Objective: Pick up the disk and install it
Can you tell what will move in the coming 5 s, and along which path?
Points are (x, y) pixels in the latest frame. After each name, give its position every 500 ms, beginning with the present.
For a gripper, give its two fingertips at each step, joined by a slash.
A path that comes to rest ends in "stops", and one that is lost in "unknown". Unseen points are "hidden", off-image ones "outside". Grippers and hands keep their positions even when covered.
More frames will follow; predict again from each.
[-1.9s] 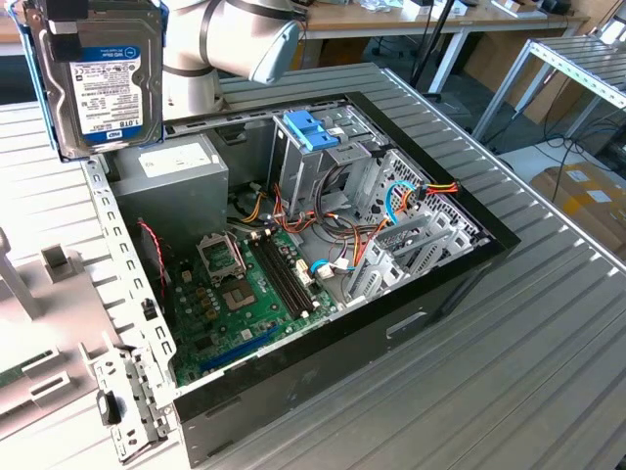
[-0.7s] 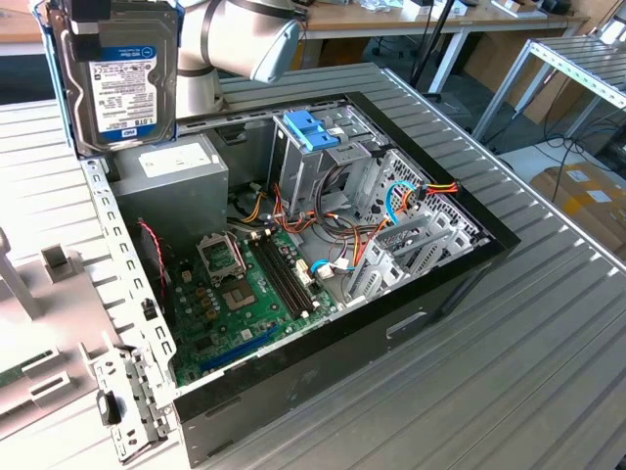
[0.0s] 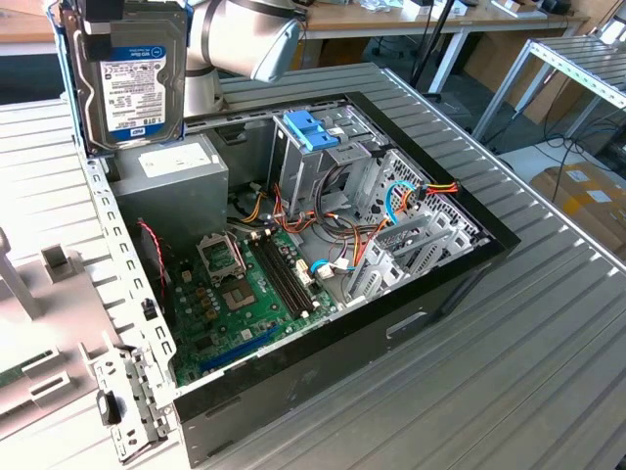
hard disk in blue caddy: (126, 72) (134, 72) (141, 72) (147, 71) (151, 71) (156, 71) (160, 71) (165, 71) (169, 71) (173, 70) (177, 70)
gripper: (92, 54)/(104, 70) (101, 53)/(113, 70) (108, 53)/(120, 69) (114, 53)/(126, 69) (119, 53)/(132, 69) (125, 52)/(137, 68) (129, 52)/(141, 68) (134, 52)/(147, 68) (139, 51)/(152, 67) (144, 51)/(156, 67) (148, 51)/(161, 66)

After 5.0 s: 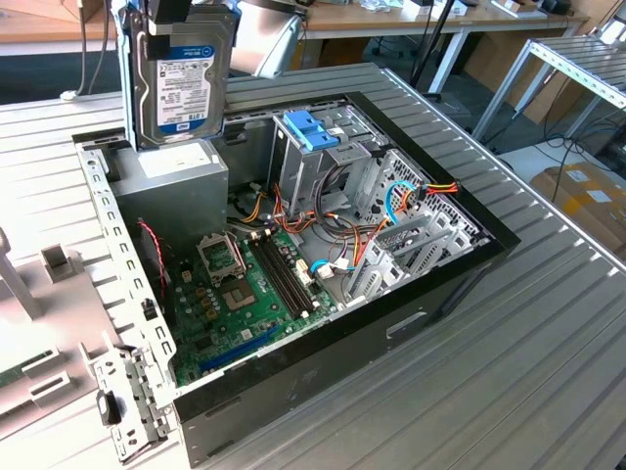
hard disk in blue caddy: (177, 70) (181, 70) (185, 70) (189, 70) (192, 70) (195, 70) (198, 70) (201, 70) stops
gripper: (148, 51)/(161, 66) (152, 51)/(165, 66) (156, 50)/(169, 66) (160, 50)/(173, 65) (164, 50)/(177, 65) (167, 50)/(180, 65) (170, 50)/(183, 65) (173, 49)/(186, 65) (177, 50)/(190, 65) stops

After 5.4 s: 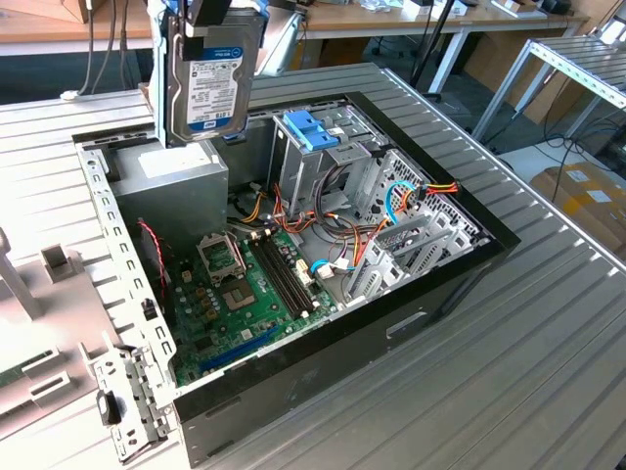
hard disk in blue caddy: (206, 71) (208, 71) (210, 72) (212, 73) (215, 75) (217, 77) (218, 78) (219, 79) (220, 79) (223, 80) (227, 82)
gripper: (180, 51)/(193, 66) (182, 51)/(195, 66) (184, 51)/(198, 66) (187, 52)/(200, 67) (189, 54)/(202, 69) (191, 56)/(204, 71) (192, 57)/(205, 72) (193, 58)/(207, 73) (194, 58)/(208, 73) (195, 58)/(208, 73) (200, 60)/(214, 75)

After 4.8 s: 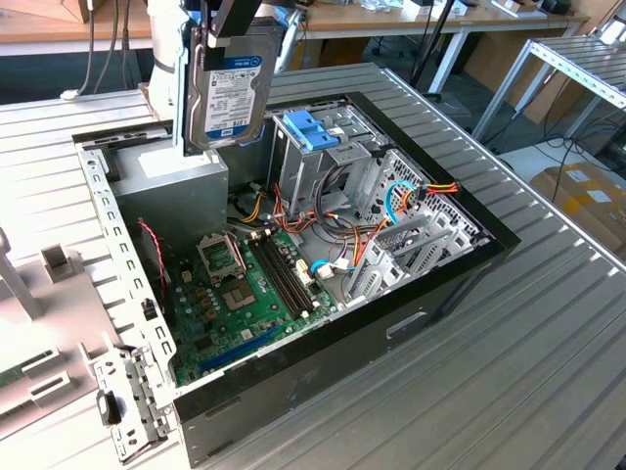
gripper: (199, 59)/(212, 74) (202, 60)/(215, 75) (202, 61)/(216, 76) (203, 61)/(217, 76) (204, 61)/(218, 76) (205, 62)/(219, 77) (206, 62)/(220, 77) (207, 63)/(221, 78) stops

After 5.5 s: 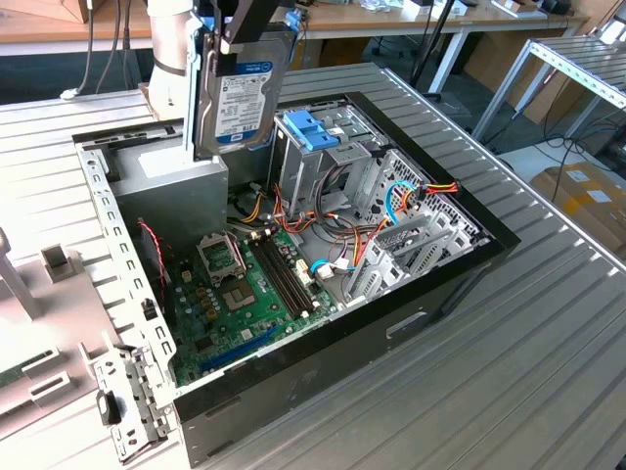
hard disk in blue caddy: (238, 87) (239, 88) (240, 89) (241, 89) (243, 90) (244, 91) (246, 92) (248, 93) (250, 94) (252, 95) (255, 97)
gripper: (212, 65)/(226, 80) (213, 65)/(227, 80) (214, 66)/(228, 81) (215, 66)/(229, 82) (216, 67)/(231, 82) (218, 68)/(232, 83) (220, 69)/(234, 84) (221, 69)/(236, 85) (224, 70)/(238, 86) (227, 71)/(241, 86) (230, 74)/(245, 90)

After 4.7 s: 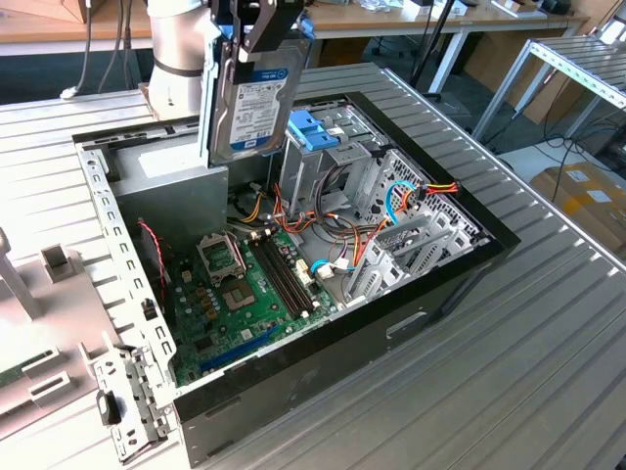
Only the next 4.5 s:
hard disk in blue caddy: (253, 95) (257, 99) (260, 103) (263, 107) (265, 110) (267, 113) (270, 116) (272, 118) (273, 121) (277, 125)
gripper: (228, 72)/(242, 87) (232, 77)/(247, 93) (236, 82)/(252, 98) (239, 85)/(254, 102) (241, 88)/(257, 104) (243, 90)/(258, 106) (245, 92)/(260, 109) (247, 95)/(262, 111) (249, 98)/(265, 115) (252, 101)/(268, 118)

